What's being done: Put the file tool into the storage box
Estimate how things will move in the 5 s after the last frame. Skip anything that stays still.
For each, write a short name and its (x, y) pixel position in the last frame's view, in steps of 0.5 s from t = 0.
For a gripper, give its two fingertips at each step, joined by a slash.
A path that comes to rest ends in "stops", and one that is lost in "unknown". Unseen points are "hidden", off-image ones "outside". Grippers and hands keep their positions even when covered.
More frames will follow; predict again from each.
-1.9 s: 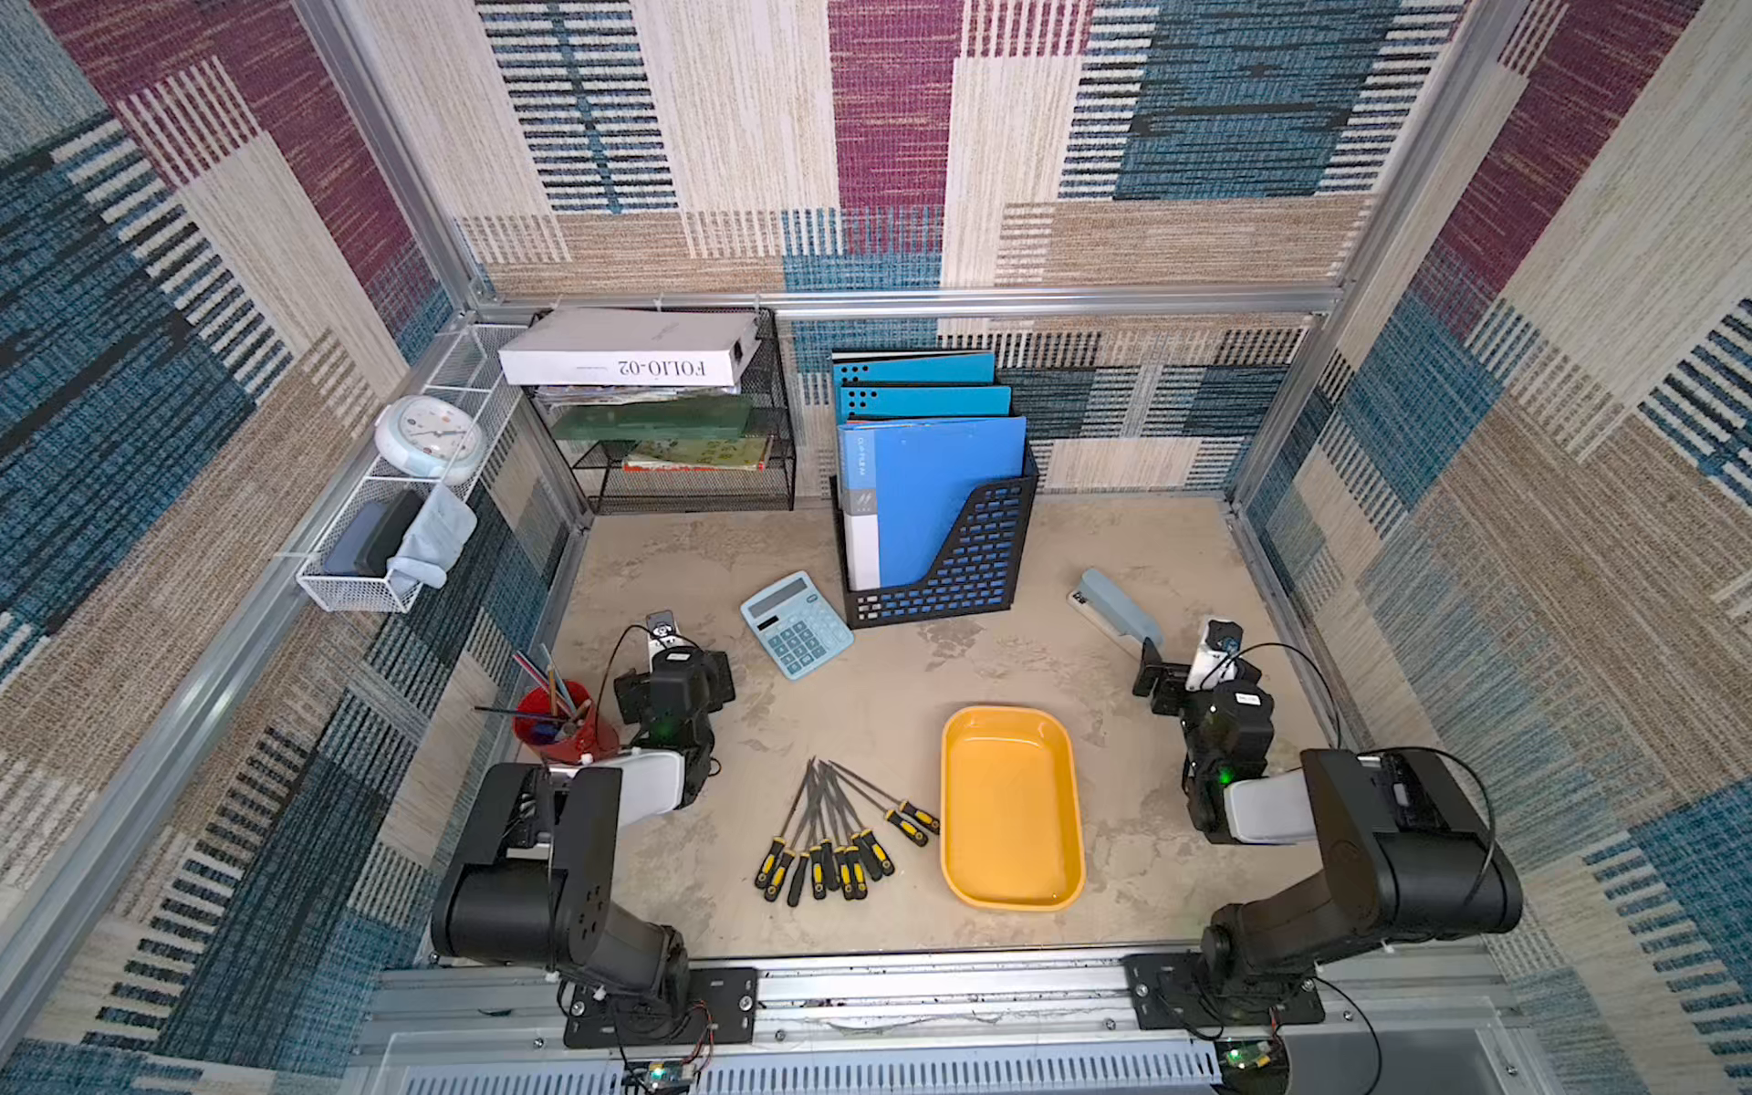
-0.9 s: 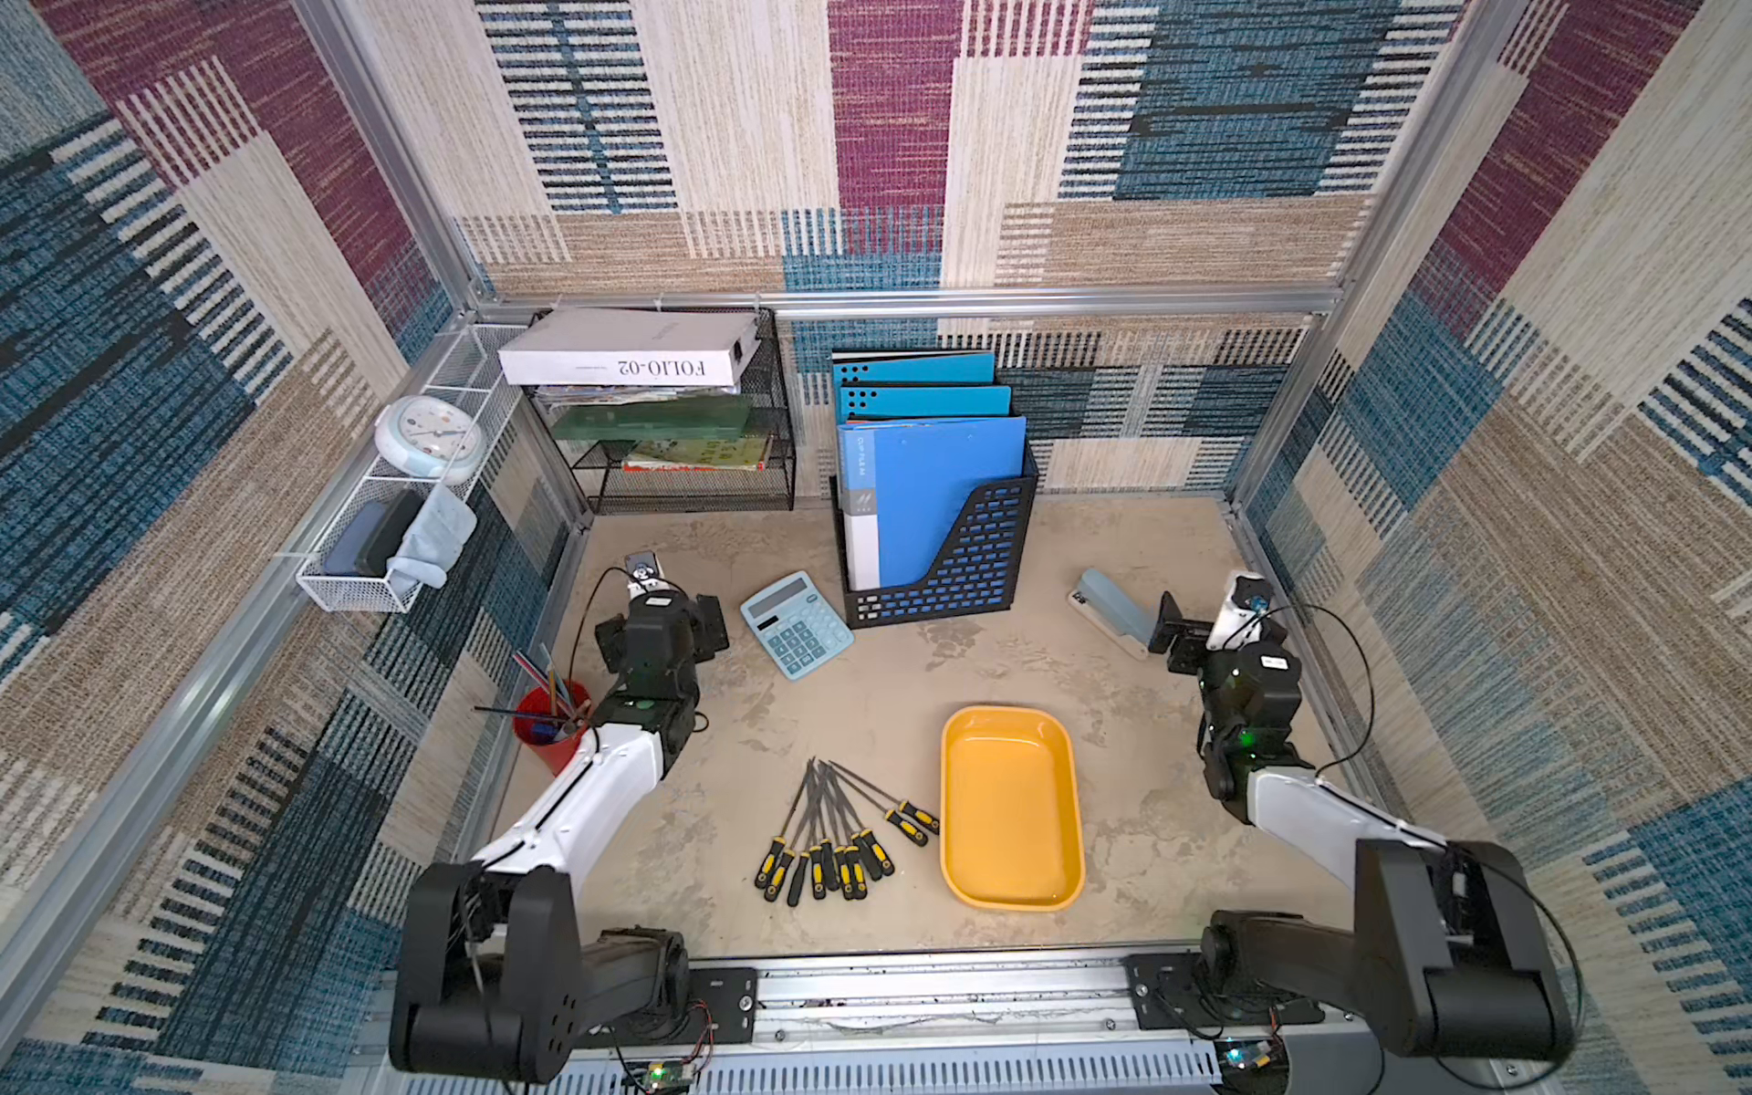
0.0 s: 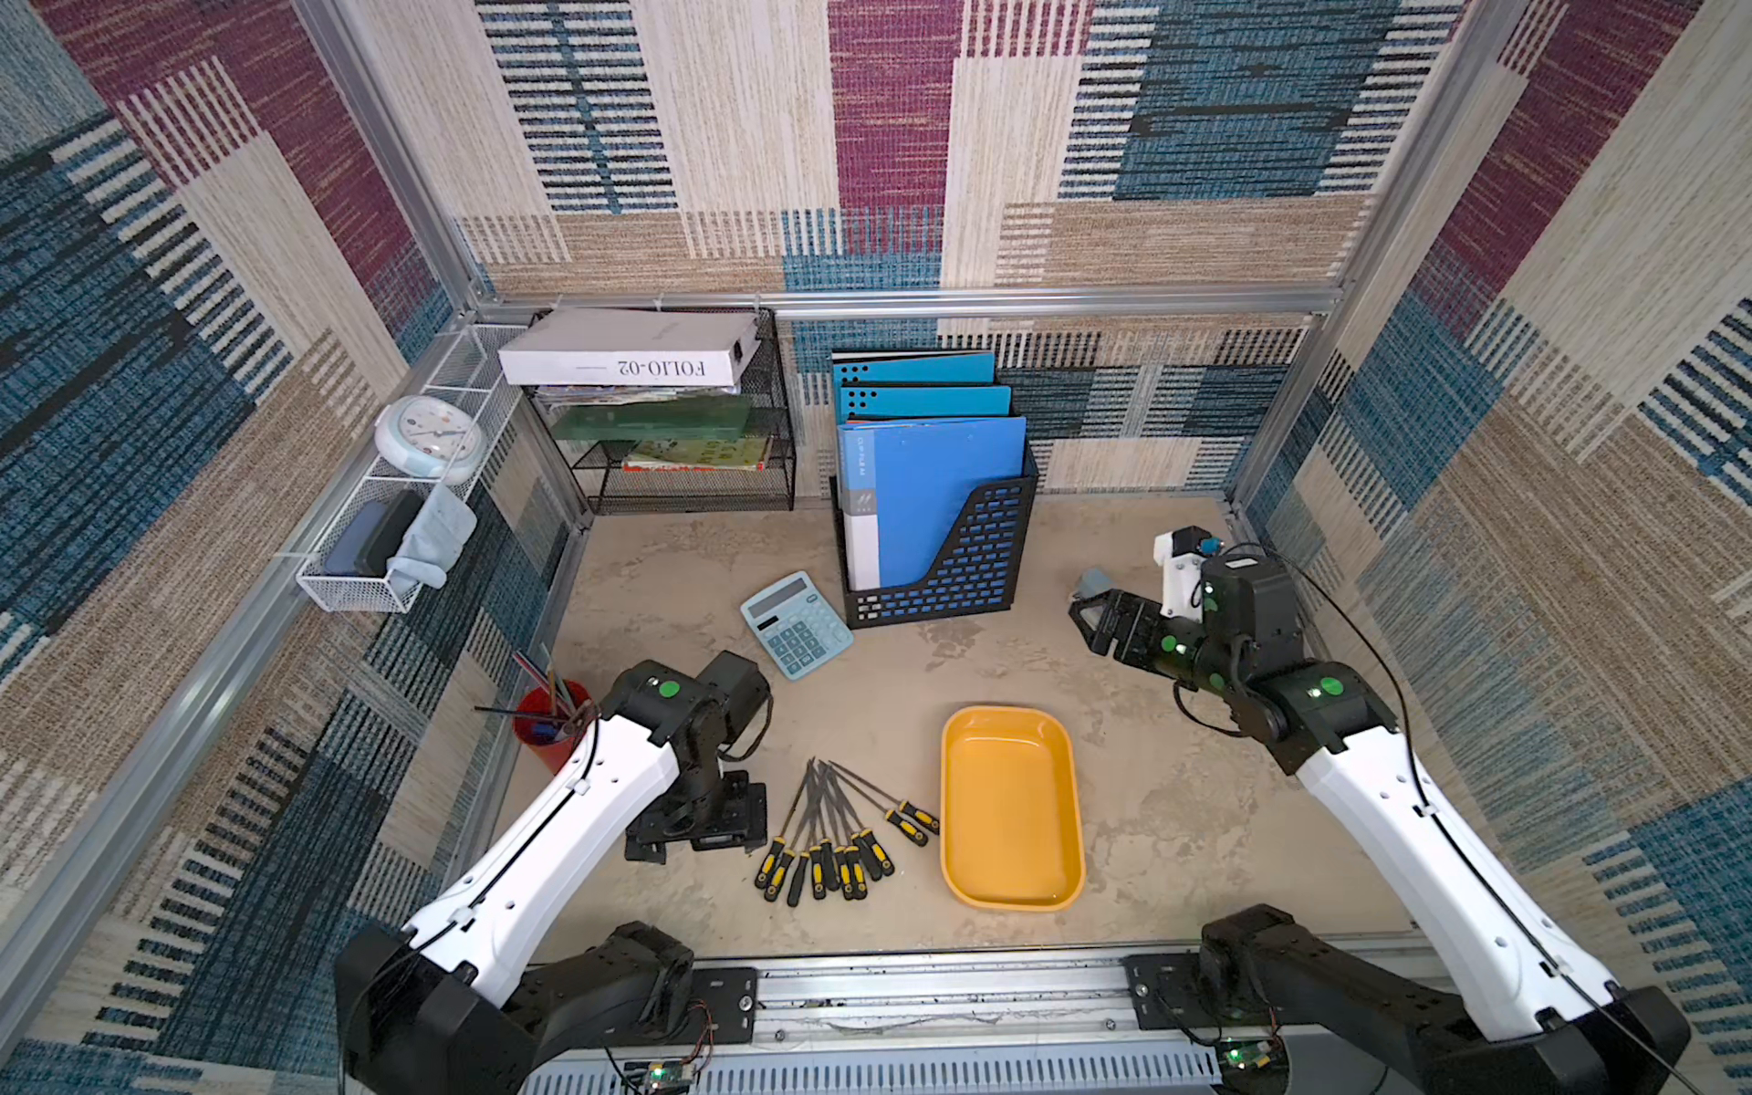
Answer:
file with black and yellow handle: (786, 824) (786, 824) (786, 824) (783, 824) (783, 818) (788, 791) (832, 757) (862, 757) (881, 760) (977, 750) (988, 816)
robot's left gripper: (667, 857)/(749, 847) (720, 862)/(774, 859) (740, 873)/(779, 866) (739, 878)/(774, 869) (747, 873)/(767, 869) (763, 836)/(776, 834) (839, 792)/(851, 790) (863, 802)/(875, 801) (862, 807)/(886, 804) (797, 787)/(868, 774) (760, 833)/(832, 816)
robot's right gripper: (1075, 608)/(1123, 624) (1041, 651)/(1082, 667) (1030, 652)/(1070, 665) (1025, 659)/(1064, 670) (1023, 660)/(1061, 670) (1017, 659)/(1052, 669) (925, 661)/(952, 670) (863, 701)/(885, 709) (863, 702)/(865, 703) (968, 698)/(970, 699) (976, 768)/(978, 768)

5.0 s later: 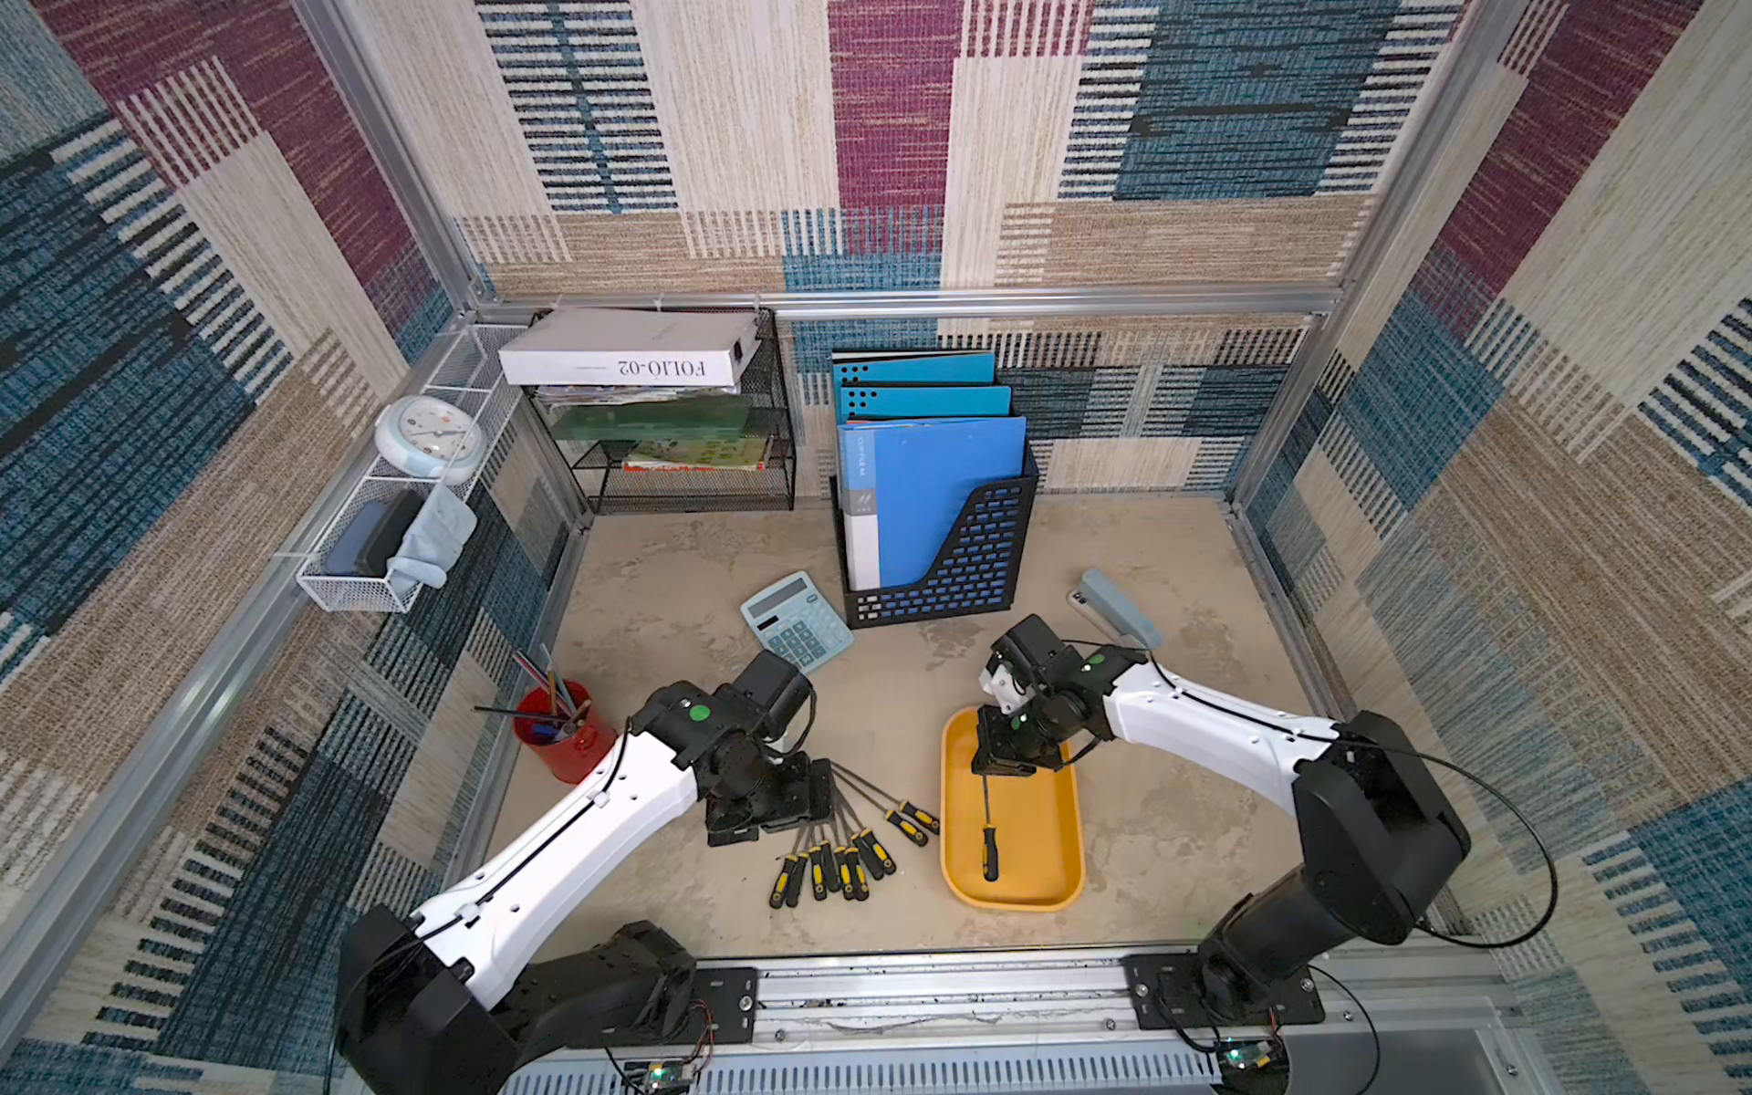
file with black and yellow handle: (797, 846) (797, 846) (797, 846) (796, 846) (793, 845) (789, 843) (807, 824) (829, 803) (851, 786) (879, 786) (920, 793)
robot's left gripper: (760, 833)/(832, 816) (742, 858)/(813, 837) (737, 884)/(793, 868) (752, 891)/(794, 881) (751, 891)/(783, 884) (760, 886)/(777, 882) (783, 830)/(792, 828) (851, 827)/(860, 825) (854, 837)/(863, 835) (866, 832)/(875, 831) (837, 824)/(893, 814)
robot's right gripper: (976, 768)/(978, 768) (975, 794)/(981, 795) (964, 759)/(990, 763) (961, 744)/(985, 747) (961, 743)/(983, 746) (958, 743)/(979, 745) (933, 724)/(959, 728) (857, 719)/(880, 724) (849, 733)/(870, 737) (850, 744)/(862, 747) (919, 728)/(920, 728)

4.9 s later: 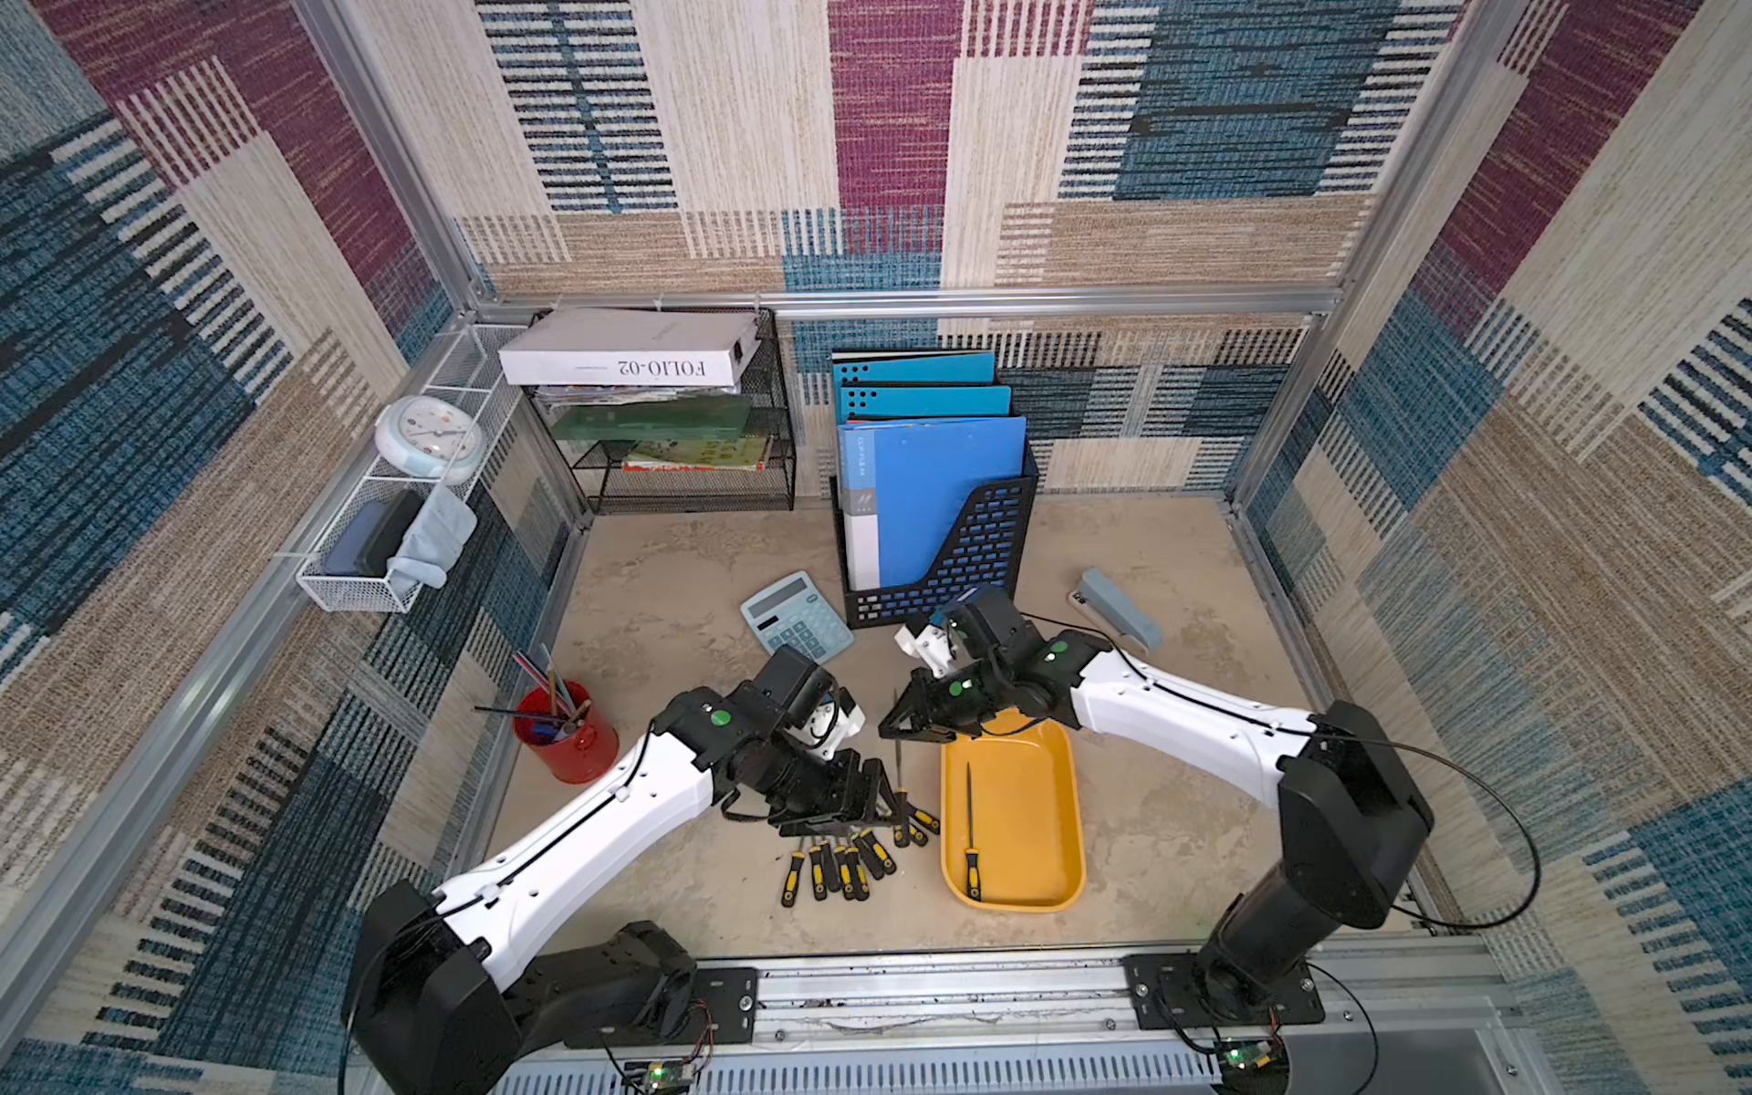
file with black and yellow handle: (901, 786) (999, 824) (992, 824) stops
file with black and yellow handle: (802, 843) (802, 843) (802, 843) (802, 843) (802, 843) (805, 820) (814, 797) (858, 781) (912, 786) (966, 791) (999, 824)
robot's left gripper: (847, 828)/(900, 819) (783, 859)/(843, 843) (767, 877)/(825, 858) (765, 885)/(814, 869) (769, 891)/(800, 883) (780, 885)/(787, 884) (812, 842)/(822, 840) (857, 849)/(867, 847) (864, 849)/(873, 847) (827, 836)/(885, 824) (797, 848)/(858, 830)
robot's right gripper: (883, 731)/(884, 731) (985, 778)/(987, 778) (976, 782)/(978, 782) (974, 789)/(995, 792) (971, 763)/(993, 765) (965, 755)/(984, 757) (927, 743)/(949, 747) (865, 739)/(883, 744) (852, 752)/(857, 753) (957, 741)/(959, 741) (1001, 788)/(1003, 788)

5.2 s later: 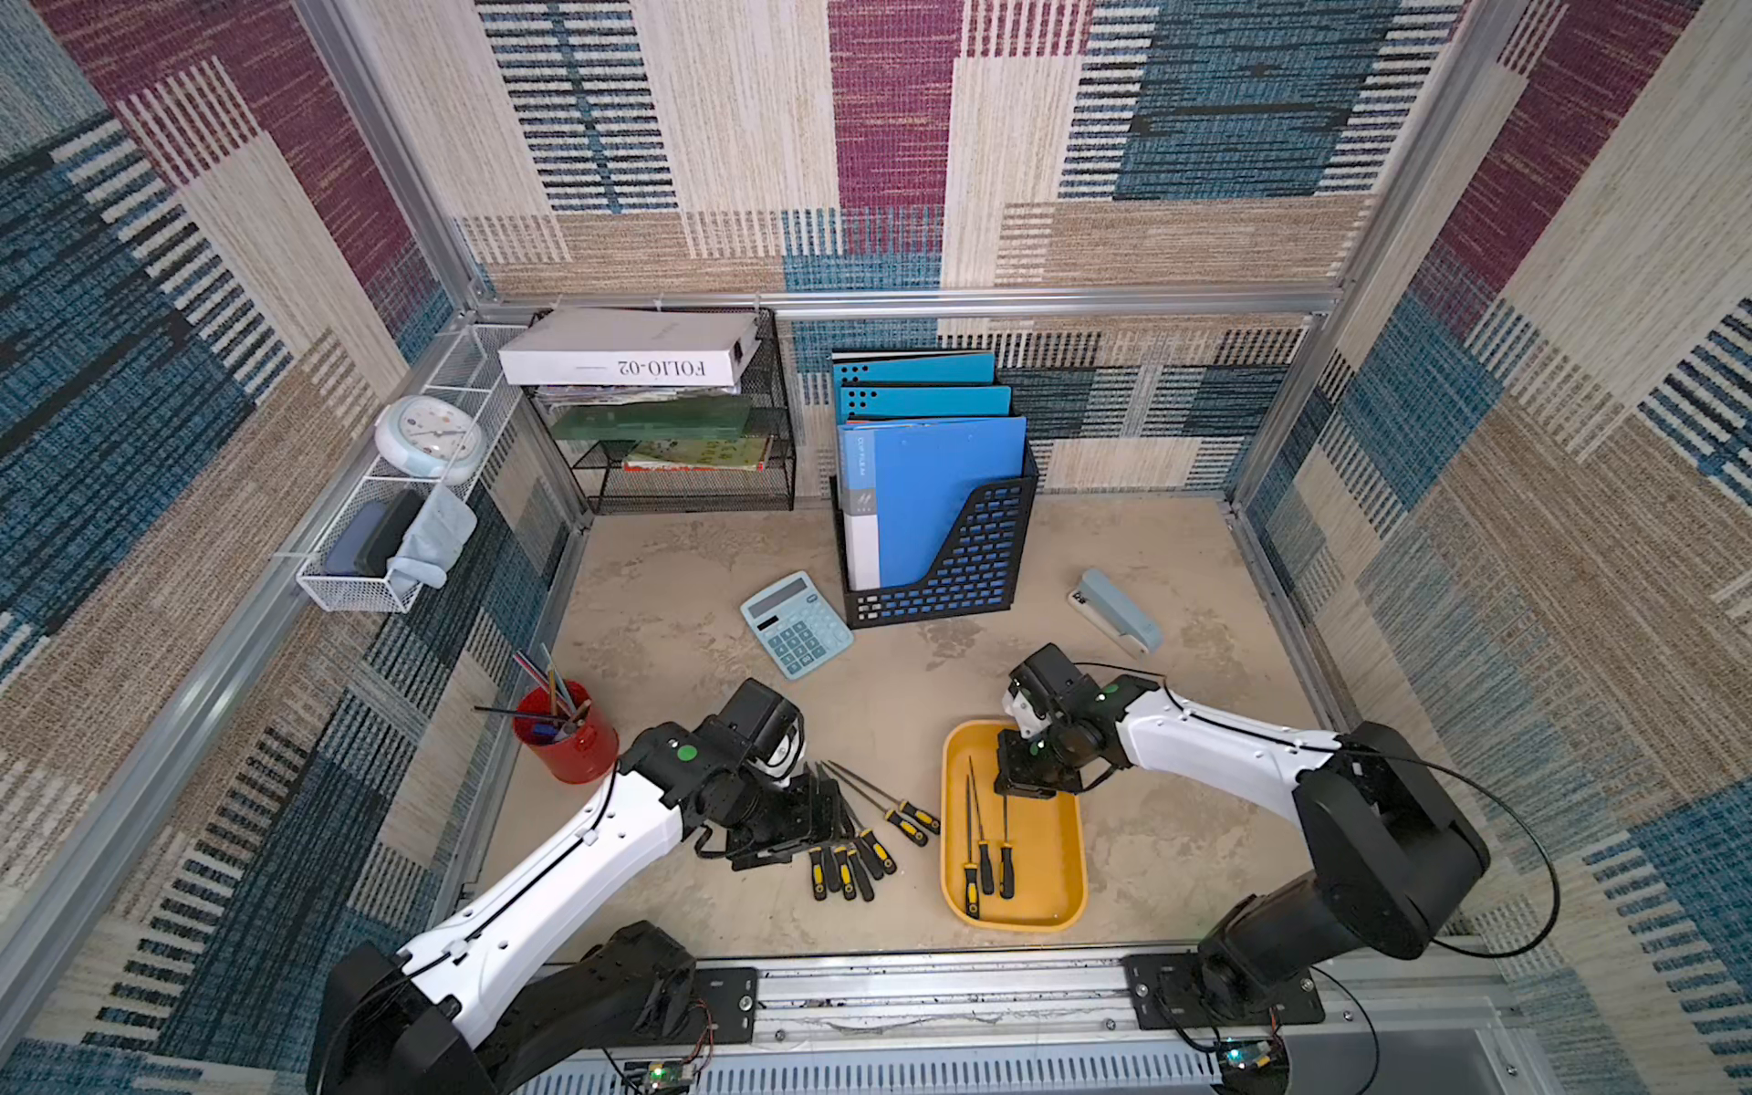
file with black and yellow handle: (816, 832) (816, 832) (816, 832) (816, 832) (816, 832) (800, 835) (838, 812) (873, 800) (898, 809) (1009, 818) (1026, 847)
robot's left gripper: (792, 854)/(853, 836) (781, 868)/(843, 847) (777, 891)/(825, 873) (776, 887)/(818, 875) (792, 877)/(824, 869) (796, 877)/(802, 875) (836, 846)/(844, 845) (865, 845)/(873, 844) (855, 848)/(891, 843) (826, 850)/(883, 840) (814, 856)/(871, 844)
robot's right gripper: (998, 789)/(1000, 789) (992, 795)/(1009, 798) (985, 761)/(1005, 763) (982, 759)/(1000, 761) (981, 760)/(997, 762) (978, 758)/(994, 760) (923, 748)/(943, 755) (865, 752)/(882, 758) (868, 756)/(870, 757) (1007, 758)/(1008, 758) (1020, 798)/(1021, 798)

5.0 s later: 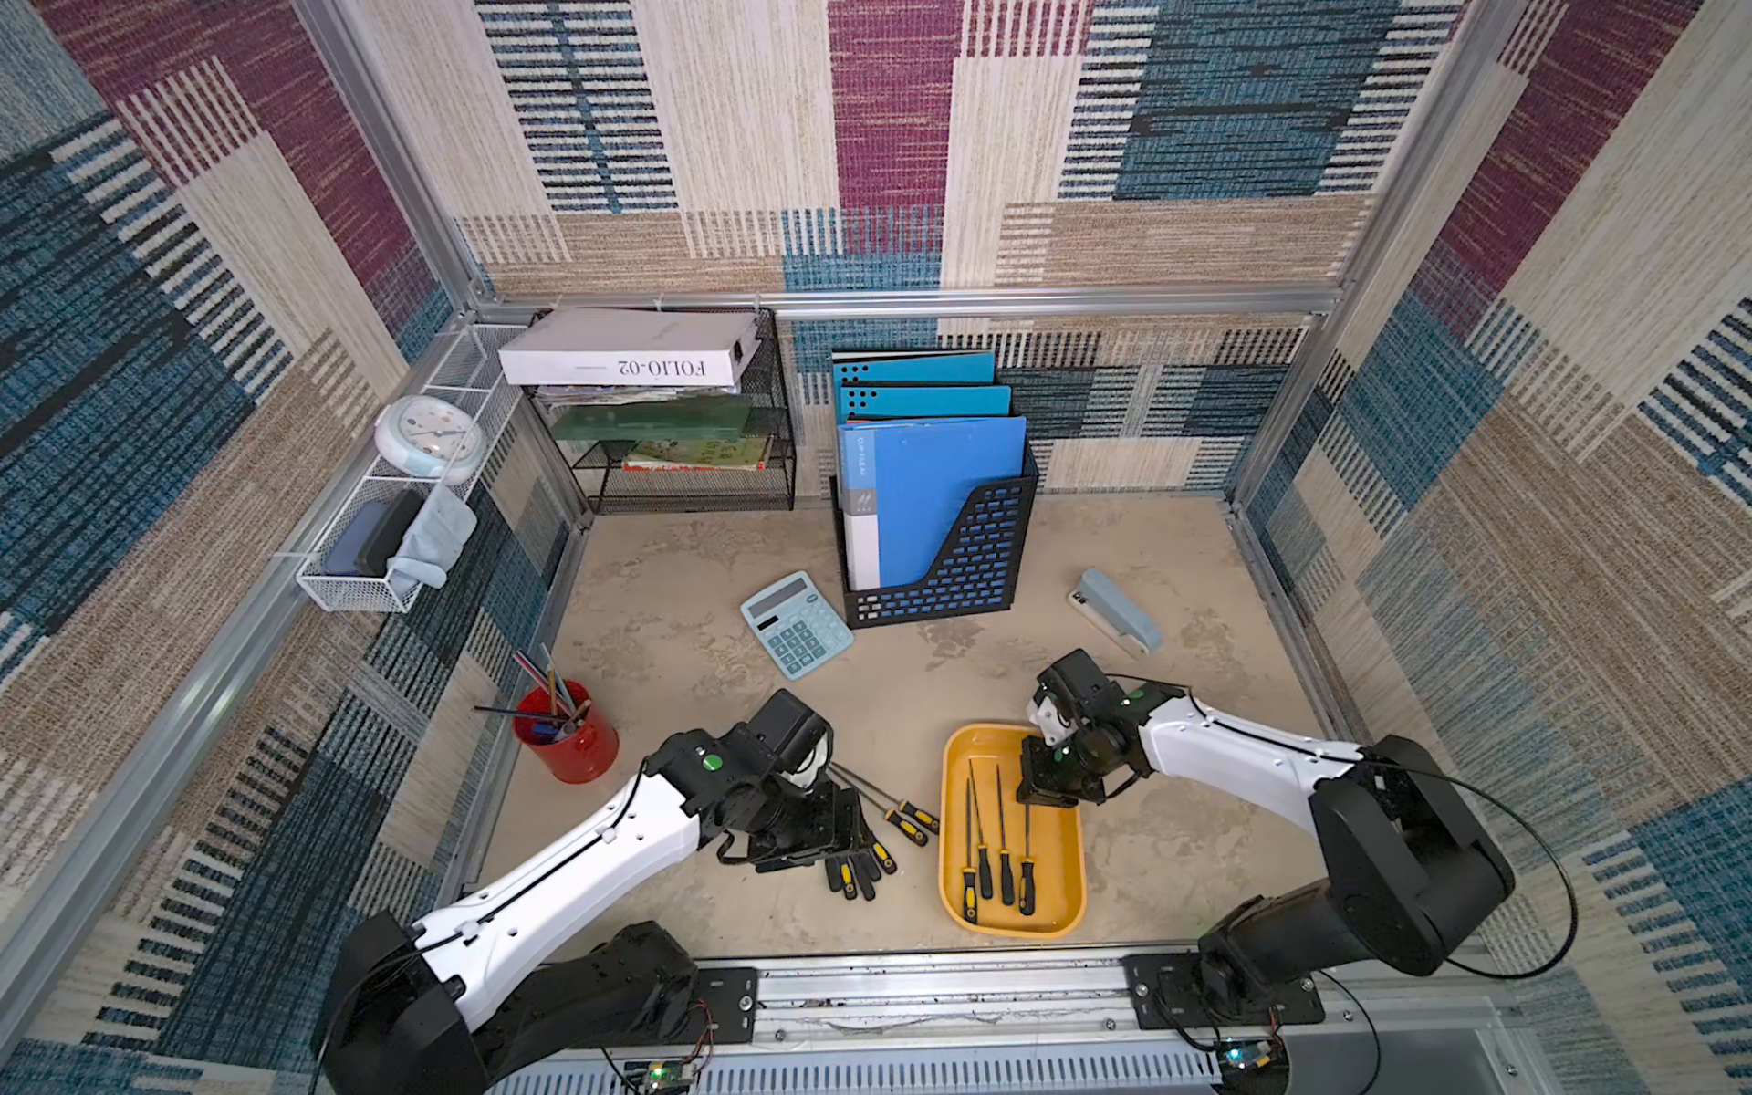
file with black and yellow handle: (824, 827) (824, 827) (824, 827) (819, 828) (814, 829) (829, 815) (871, 814) (912, 809) (1018, 806) (1048, 854) (1043, 854)
robot's left gripper: (814, 857)/(870, 844) (802, 870)/(857, 855) (793, 881)/(836, 867) (804, 873)/(833, 864) (811, 871)/(822, 868) (835, 844)/(845, 843) (877, 850)/(885, 849) (878, 849)/(903, 848) (848, 845)/(903, 842) stops
robot's right gripper: (1020, 798)/(1021, 798) (1010, 792)/(1027, 795) (999, 754)/(1017, 757) (998, 757)/(1013, 760) (992, 752)/(1007, 754) (942, 744)/(961, 749) (883, 756)/(900, 761) (881, 758)/(883, 759) (1011, 762)/(1013, 762) (1037, 803)/(1039, 804) (1027, 802)/(1043, 804)

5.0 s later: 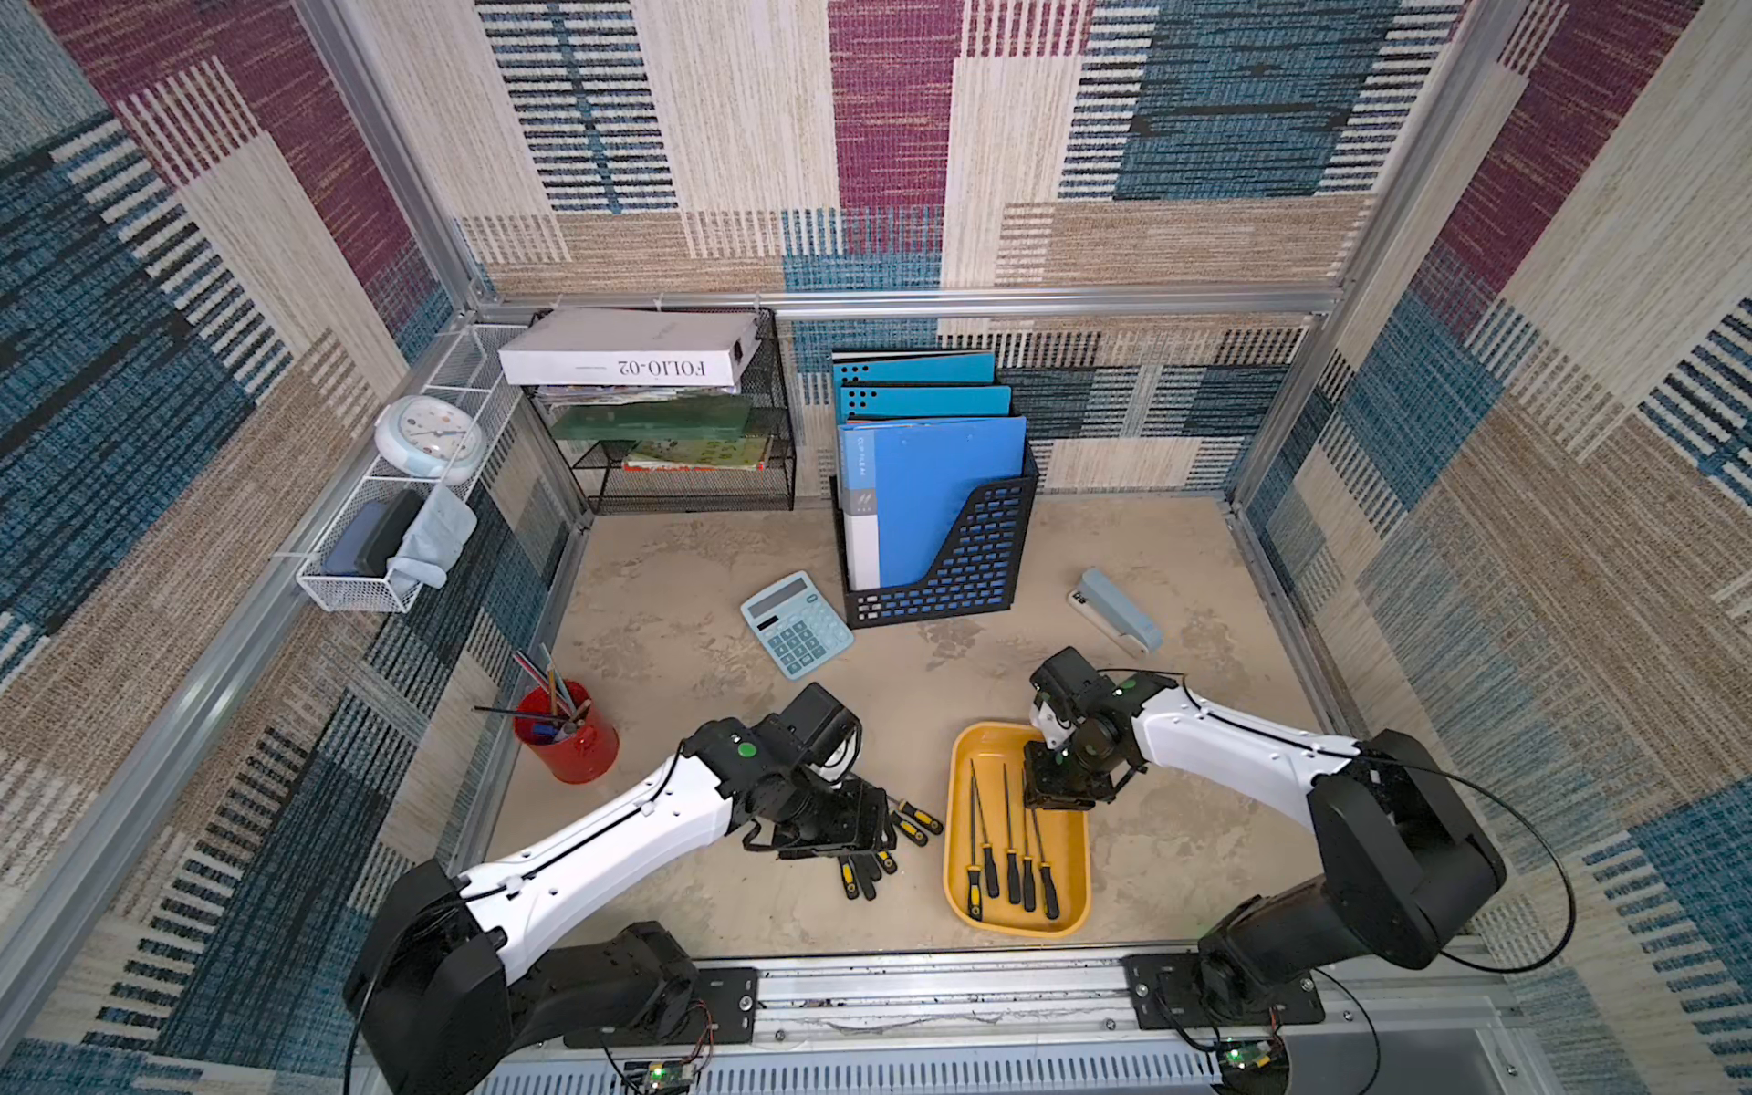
file with black and yellow handle: (838, 835) (838, 835) (838, 835) (838, 835) (824, 835) (829, 819) (892, 799) (904, 808) (940, 820) (978, 838) (980, 851)
robot's left gripper: (838, 849)/(894, 844) (810, 885)/(856, 875) (808, 889)/(849, 880) (815, 884)/(851, 878) (811, 886)/(834, 883) (826, 866)/(837, 865) (889, 862)/(898, 861) (897, 864)/(906, 863) (860, 848)/(917, 841) (836, 852)/(896, 844) (825, 861)/(885, 851)
robot's right gripper: (1027, 803)/(1043, 805) (1012, 764)/(1029, 766) (1007, 762)/(1023, 764) (1008, 769)/(1023, 770) (1007, 769)/(1021, 770) (968, 751)/(988, 755) (900, 758)/(917, 764) (895, 765)/(898, 766) (949, 754)/(950, 755) (974, 792)/(976, 792) (965, 802)/(974, 804)

